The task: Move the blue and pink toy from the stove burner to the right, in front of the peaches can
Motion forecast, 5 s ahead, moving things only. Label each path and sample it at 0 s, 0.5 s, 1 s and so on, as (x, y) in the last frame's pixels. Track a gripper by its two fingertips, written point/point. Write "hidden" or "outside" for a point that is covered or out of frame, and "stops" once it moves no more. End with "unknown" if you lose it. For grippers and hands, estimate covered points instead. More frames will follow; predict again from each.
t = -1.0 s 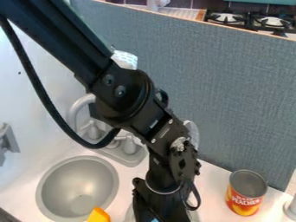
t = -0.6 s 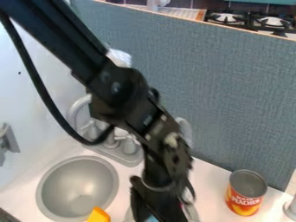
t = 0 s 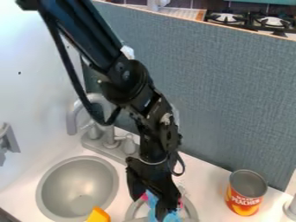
black robot gripper: (135, 200)/(160, 219) (137, 204)/(161, 220) (149, 212)/(168, 220) outside outside outside outside outside outside outside outside

